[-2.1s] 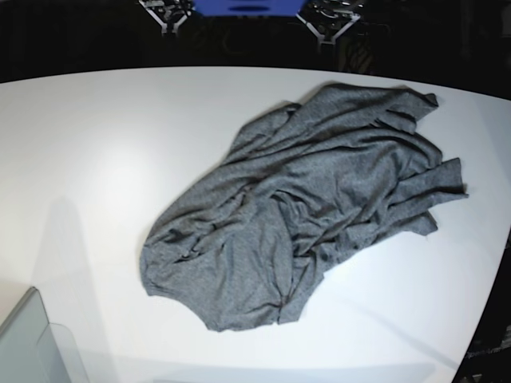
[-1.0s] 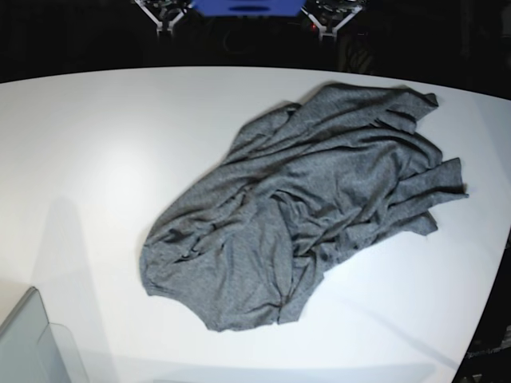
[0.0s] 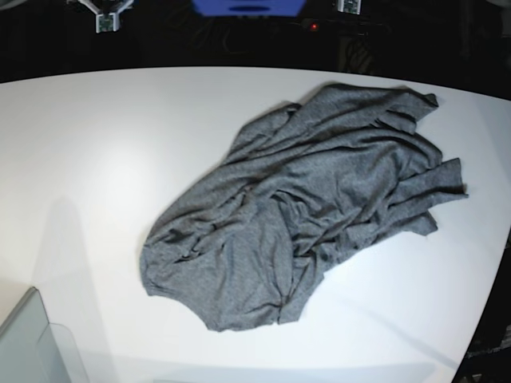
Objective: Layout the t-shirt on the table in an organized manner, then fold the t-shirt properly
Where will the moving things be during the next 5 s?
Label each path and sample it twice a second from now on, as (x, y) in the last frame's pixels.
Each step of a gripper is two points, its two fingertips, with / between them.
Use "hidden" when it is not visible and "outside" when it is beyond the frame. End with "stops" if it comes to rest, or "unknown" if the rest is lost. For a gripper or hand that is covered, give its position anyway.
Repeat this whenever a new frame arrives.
grey long-sleeved t-shirt: (297, 203) (297, 203) (297, 203) (297, 203) (297, 203) (297, 203) (297, 203) (297, 203) (293, 203) (273, 205) (255, 204)
robot's left gripper: (333, 8)/(333, 8) (344, 24)/(344, 24) (389, 65)/(389, 65) (399, 71)/(397, 72) (423, 128)/(399, 138) (416, 168)/(390, 176) (408, 144)/(383, 152) (404, 148)/(381, 158) (400, 141)/(377, 151) (395, 147)/(371, 156) (364, 187)/(338, 193)
robot's right gripper: (121, 22)/(120, 22) (84, 67)/(83, 67) (99, 122)/(98, 122) (139, 143)/(121, 144) (165, 202)/(141, 204) (148, 240)/(128, 238) (142, 251)/(120, 247) (143, 261)/(121, 257) (148, 254)/(131, 251) (65, 226)/(64, 225) (53, 198)/(52, 198)

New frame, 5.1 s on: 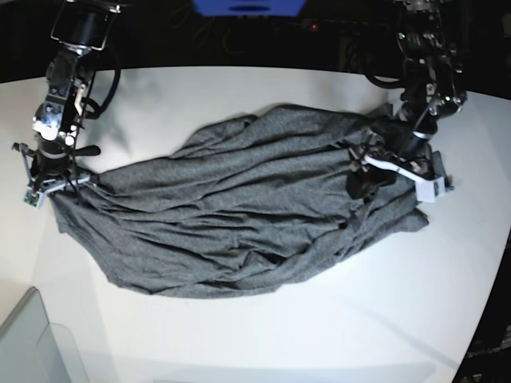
robot's left gripper: (375, 185)/(350, 194) (454, 154)/(431, 168) (449, 182)/(428, 198) (445, 186)/(426, 202) (437, 191)/(436, 192) (443, 211)/(443, 211) (450, 236)/(450, 237) (433, 295)/(432, 296) (420, 363)/(419, 363) (456, 340)/(455, 341) (443, 302)/(427, 316)
robot's right gripper: (53, 194)/(50, 192) (58, 192)/(43, 185) (64, 190)/(49, 182) (67, 183)/(53, 176) (70, 179)/(56, 172) (69, 178)/(55, 171) (66, 184)/(52, 177) (62, 182)/(47, 175) (63, 170)/(49, 163) (64, 164)/(49, 158) (63, 171)/(49, 165)

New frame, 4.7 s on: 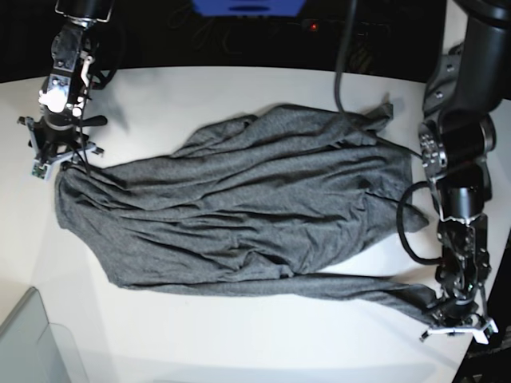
grey long-sleeved t-shirt: (253, 207) (253, 207) (253, 207) (253, 207) (253, 207) (265, 214) (281, 222) (286, 225) (286, 225) (287, 222) (281, 213)
robot's left gripper: (448, 332)/(447, 333) (448, 295)/(431, 308) (420, 218)/(403, 229) (419, 224)/(403, 235) (409, 235)/(408, 235) (438, 282)/(436, 283) (456, 318)/(450, 325) (456, 298)/(440, 314) (389, 234)/(377, 241) (397, 207)/(391, 211) (405, 175)/(398, 178)
robot's right gripper: (65, 166)/(50, 160) (74, 182)/(59, 176) (81, 185)/(65, 180) (82, 183)/(66, 178) (82, 180)/(66, 175) (81, 183)/(66, 178) (81, 184)/(65, 179) (81, 199)/(64, 194) (118, 270)/(102, 267) (137, 267)/(136, 266) (86, 238)/(85, 238)

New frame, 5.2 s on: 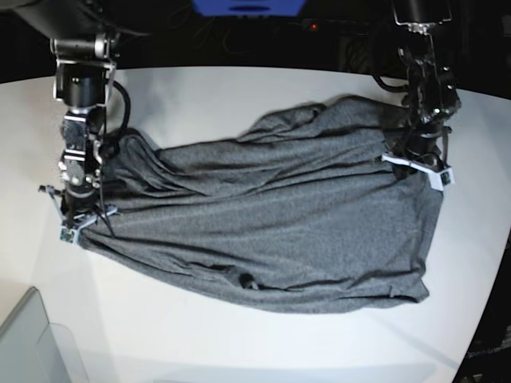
grey long-sleeved t-shirt: (277, 208) (275, 207) (275, 207) (275, 203) (275, 202) (275, 202) (281, 201) (283, 200) (280, 200) (277, 200) (268, 203)
robot's left gripper: (404, 174)/(397, 177) (412, 234)/(404, 238) (412, 234)/(406, 238) (428, 201)/(421, 205) (433, 236)/(426, 240) (446, 265)/(440, 270) (445, 233)/(439, 238) (461, 226)/(455, 231) (453, 231)/(447, 236) (454, 229)/(447, 234) (439, 233)/(433, 238)
robot's right gripper: (82, 226)/(81, 226) (77, 251)/(76, 251) (87, 240)/(86, 239) (73, 232)/(72, 232) (79, 239)/(78, 239) (84, 222)/(82, 222) (84, 217)/(82, 217) (84, 217)/(83, 217) (134, 274)/(133, 274) (205, 259)/(204, 260) (161, 264)/(160, 264)

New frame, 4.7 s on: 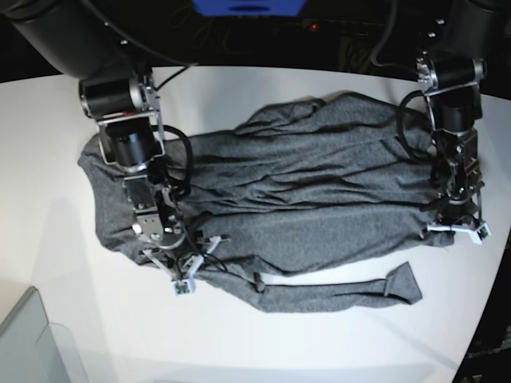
grey long-sleeved t-shirt: (276, 200) (263, 204) (262, 205) (261, 205) (261, 205) (261, 205) (262, 206) (262, 206) (259, 202) stops
robot's left gripper: (451, 229)/(445, 234) (424, 247)/(418, 252) (420, 296)/(413, 301) (415, 262)/(408, 266) (409, 258)/(403, 263) (423, 319)/(416, 324) (405, 243)/(397, 247) (408, 248)/(401, 252) (413, 279)/(406, 283) (415, 230)/(407, 234) (438, 145)/(431, 148)
robot's right gripper: (198, 261)/(197, 262) (153, 261)/(152, 261) (151, 260)/(150, 260) (151, 275)/(150, 274) (146, 237)/(145, 237) (125, 211)/(124, 211) (126, 200)/(125, 200) (128, 178)/(127, 178) (103, 157)/(102, 156) (91, 175)/(90, 174) (98, 165)/(96, 164)

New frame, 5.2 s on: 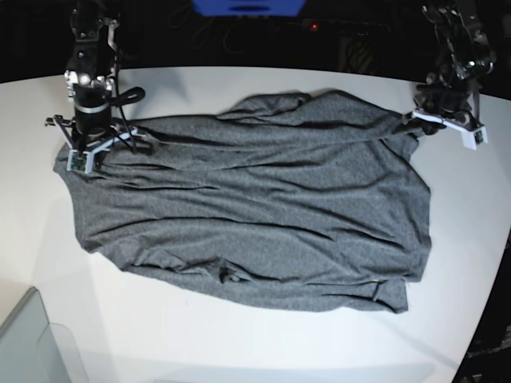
robot's left gripper: (432, 129)/(424, 132) (457, 109)/(438, 118) (450, 115)/(437, 122) (435, 118)/(420, 124) (422, 134)/(421, 135) (455, 120)/(454, 120) (465, 136)/(464, 136) (478, 230)/(477, 230) (468, 201)/(467, 201) (457, 142)/(456, 142) (440, 116)/(440, 116)
robot's right gripper: (98, 165)/(96, 164) (98, 164)/(96, 164) (98, 162)/(97, 162) (98, 156)/(96, 155) (97, 156)/(96, 155) (97, 158)/(96, 158) (98, 158)/(96, 158) (101, 161)/(100, 161) (92, 185)/(91, 184) (79, 209)/(78, 208) (67, 219)/(66, 218)

